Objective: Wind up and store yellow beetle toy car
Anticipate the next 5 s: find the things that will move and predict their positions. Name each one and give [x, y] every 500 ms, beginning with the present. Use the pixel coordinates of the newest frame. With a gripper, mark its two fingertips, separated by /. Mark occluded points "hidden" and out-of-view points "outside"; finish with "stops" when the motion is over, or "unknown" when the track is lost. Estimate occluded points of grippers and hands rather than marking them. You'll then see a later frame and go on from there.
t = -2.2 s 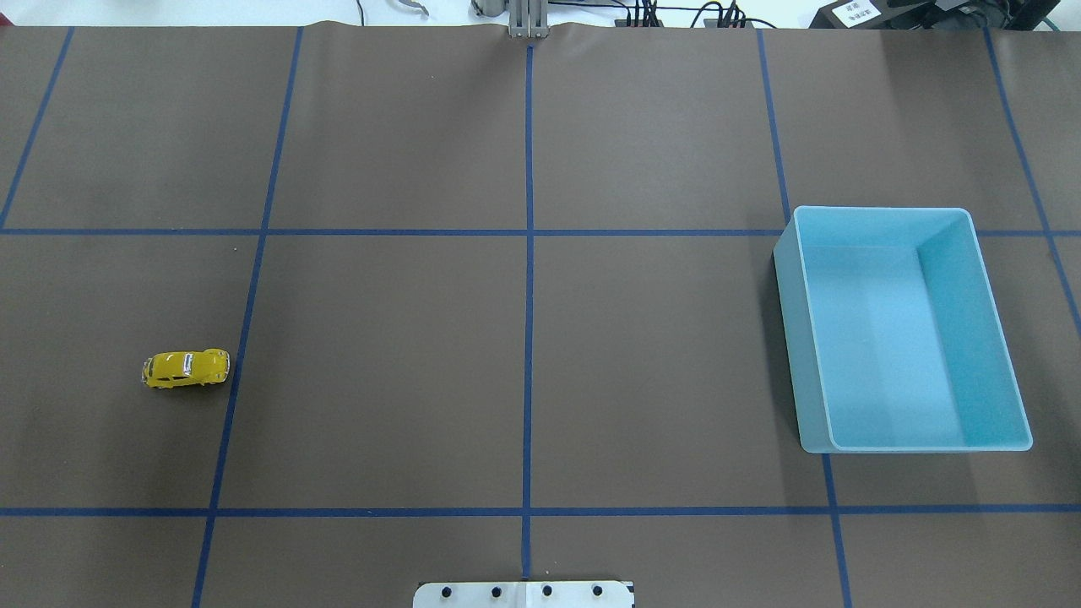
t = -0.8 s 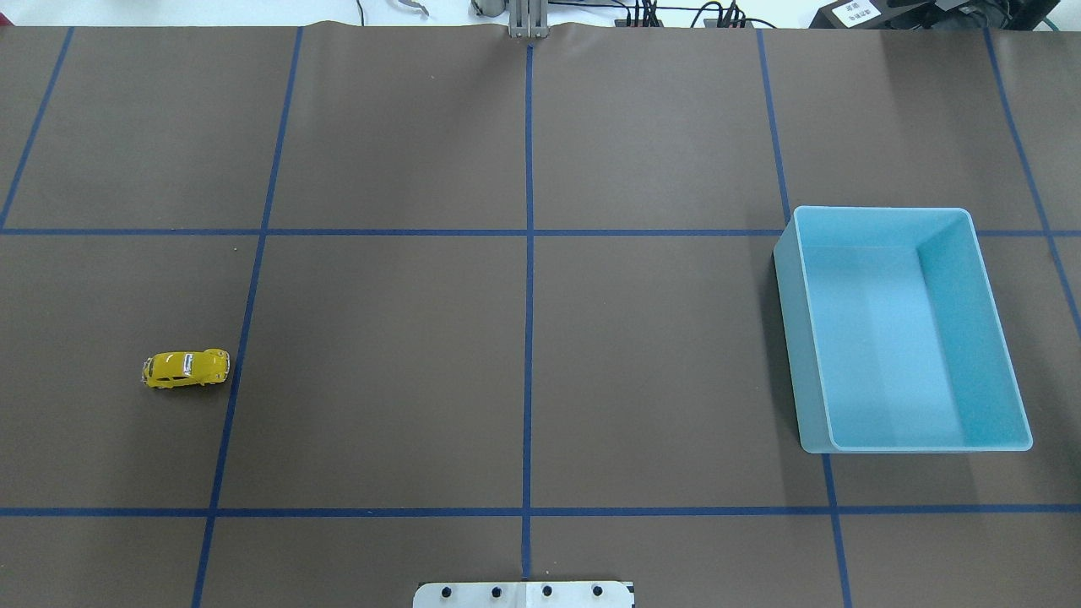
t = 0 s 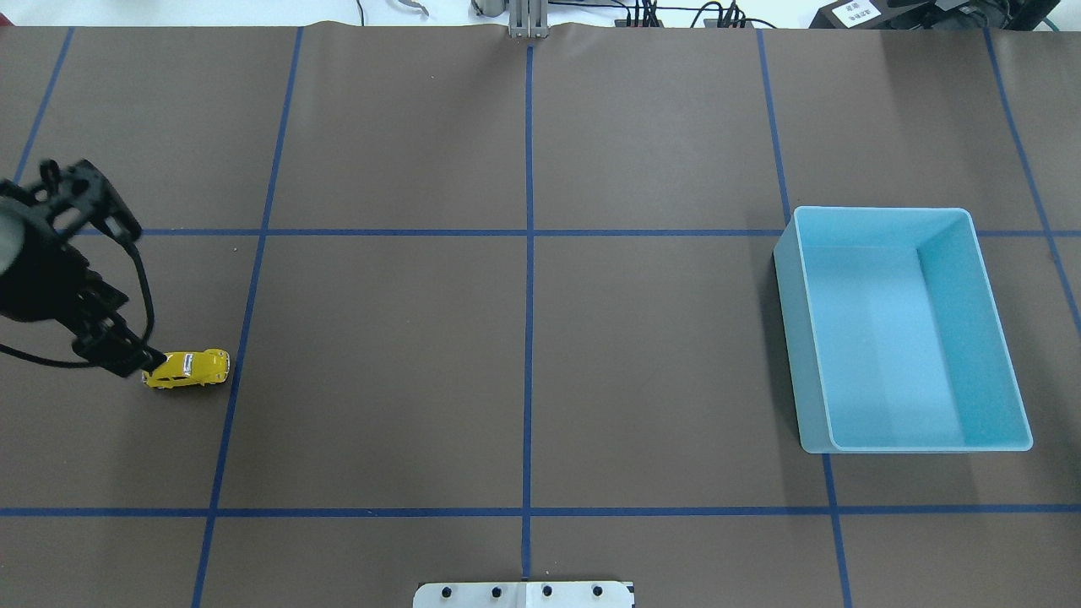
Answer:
robot's left gripper: [122, 306]/[157, 361] [200, 370]/[209, 447] [178, 368]/[148, 447] [186, 321]/[156, 391] [199, 307]/[173, 372] [201, 321]/[180, 384] [209, 322]/[192, 383] [213, 329]/[197, 388] [215, 341]/[197, 399] [213, 345]/[196, 398] [211, 353]/[199, 392]

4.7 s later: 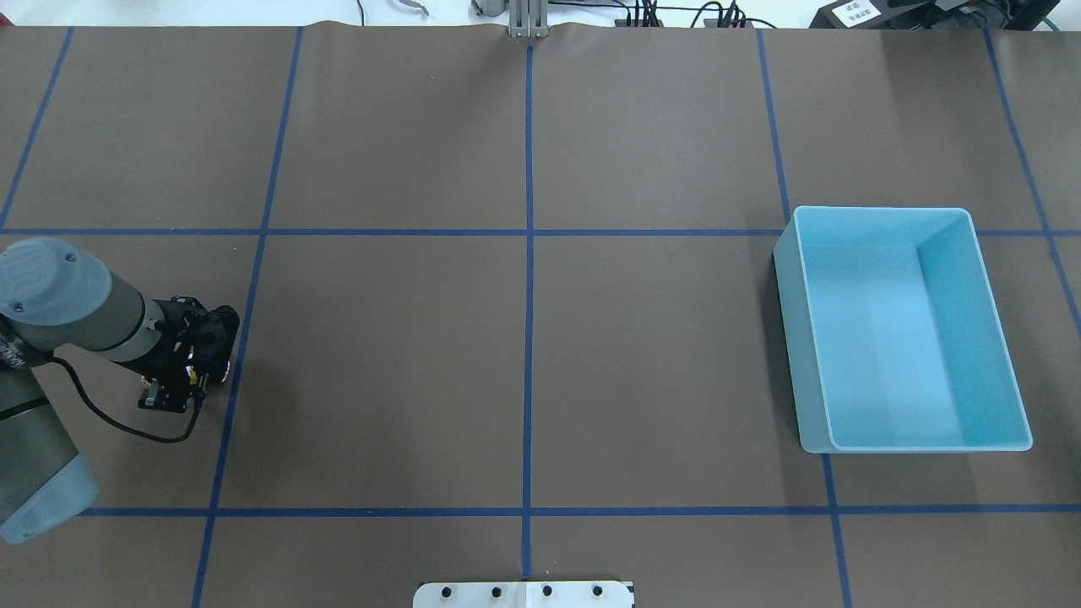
yellow beetle toy car: [186, 368] [186, 371] [202, 366] [253, 346] [287, 340] [308, 338] [309, 341] [310, 345] [308, 348] [305, 349] [297, 351]
robot's left gripper: [212, 346]/[196, 397] [212, 356]/[202, 388] [226, 346]/[217, 380] [278, 325]/[271, 360] [324, 311]/[319, 344] [334, 318]/[329, 350] [336, 323]/[331, 356] [335, 326]/[330, 358] [332, 327]/[327, 359] [328, 329]/[323, 361] [322, 332]/[316, 364]

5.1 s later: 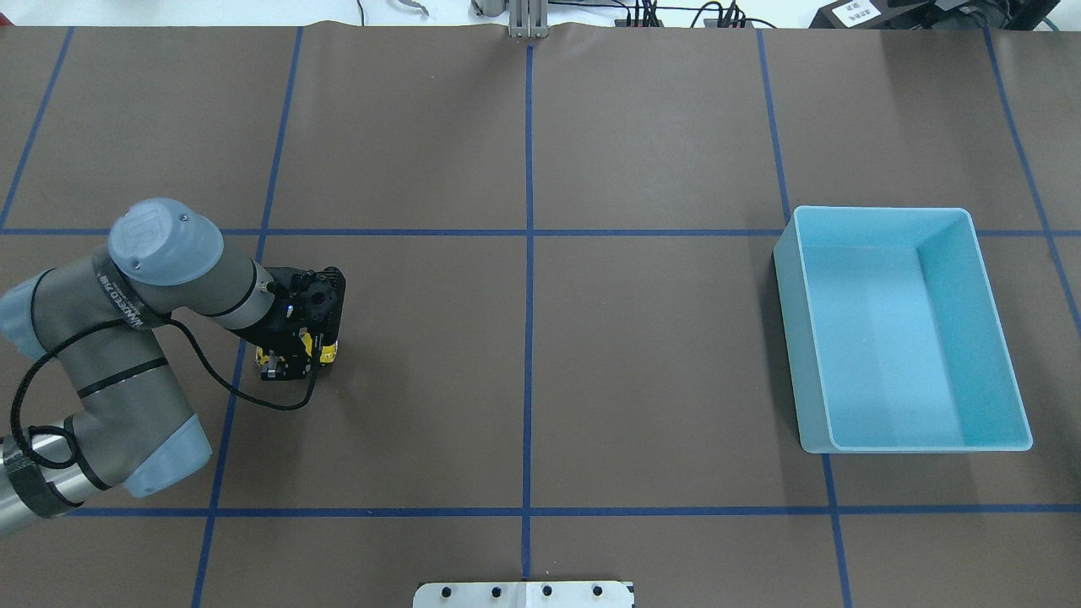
yellow beetle toy car: [296, 351] [285, 355] [274, 359] [264, 363] [270, 361] [277, 360] [291, 358] [293, 358] [291, 358] [285, 360] [280, 362]
robot's left gripper: [321, 332]/[315, 365] [312, 336]/[306, 368] [302, 341]/[296, 373] [289, 347]/[282, 379] [289, 345]/[282, 378] [302, 342]/[296, 375] [319, 341]/[313, 374] [319, 342]/[312, 374] [317, 342]/[310, 374] [311, 344]/[304, 376] [306, 345]/[298, 378]

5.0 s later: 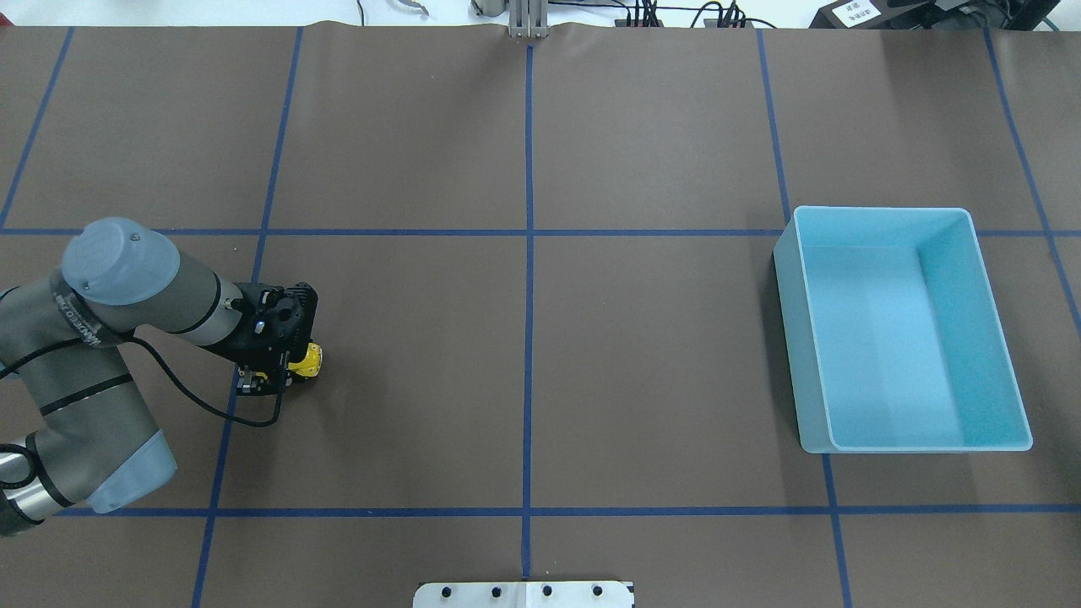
yellow beetle toy car: [280, 361] [273, 365] [264, 370] [257, 372] [253, 372] [246, 373] [242, 375] [235, 376] [227, 380] [234, 383] [330, 387]
robot's left gripper: [306, 345]/[299, 378] [298, 349]/[291, 382] [291, 355]/[283, 387] [283, 357]/[275, 390] [282, 356]/[273, 389] [273, 357]/[265, 390] [269, 359]/[260, 392] [262, 360]/[253, 393] [255, 364]/[246, 397] [251, 359]/[238, 400] [206, 308]/[191, 370]

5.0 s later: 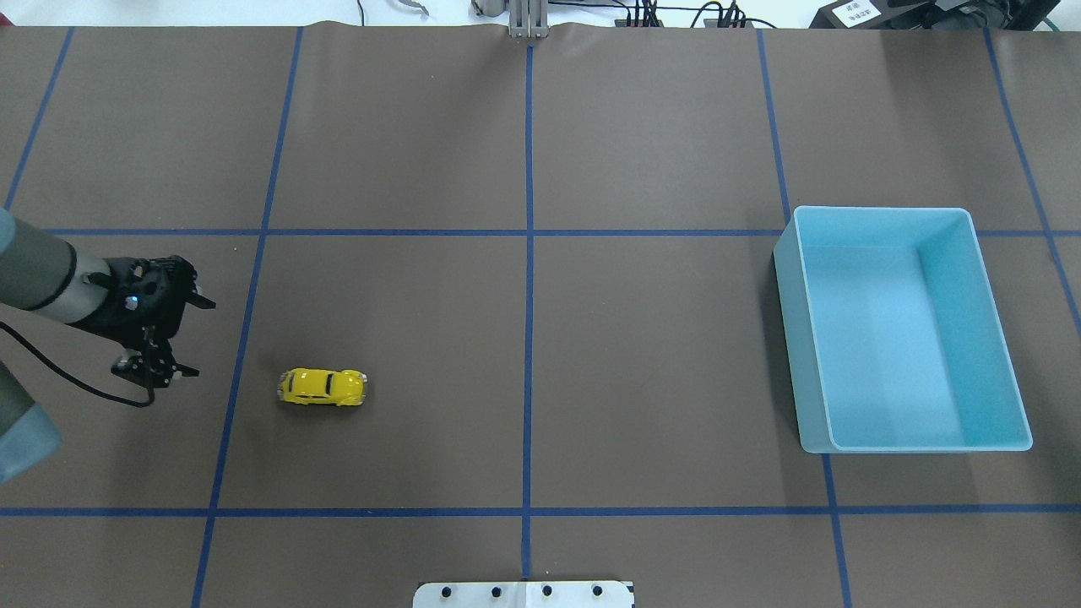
yellow beetle toy car: [323, 387] [510, 393] [645, 397] [684, 397] stops
robot's left gripper: [210, 310]/[195, 372] [78, 261]/[81, 320] outside outside outside stops
robot's right gripper: outside outside outside outside [1041, 201]/outside [872, 251]/[910, 202] [762, 351]/[776, 280] [738, 401]/[737, 331] [719, 421]/[716, 354] [696, 415]/[693, 350] [693, 419]/[690, 355]

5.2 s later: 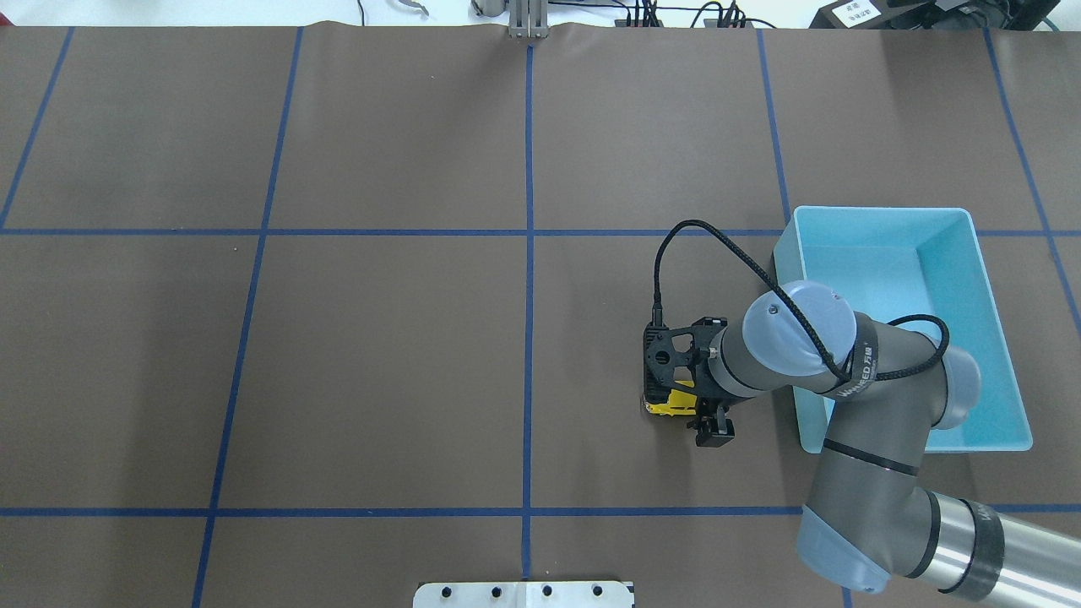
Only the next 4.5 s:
yellow beetle toy car: [684, 397] [684, 397] [684, 378] [686, 355] [778, 333] [885, 327] [894, 333] [890, 341] [885, 357] [884, 364]
robot's right gripper: [692, 421]/[689, 358] [689, 425]/[686, 365] [684, 413]/[683, 382] [687, 370]/[689, 338] [787, 316]/[784, 281] [907, 341]/[895, 306] [903, 341]/[893, 310] [895, 355]/[886, 326] [893, 368]/[882, 337] [893, 374]/[875, 313]

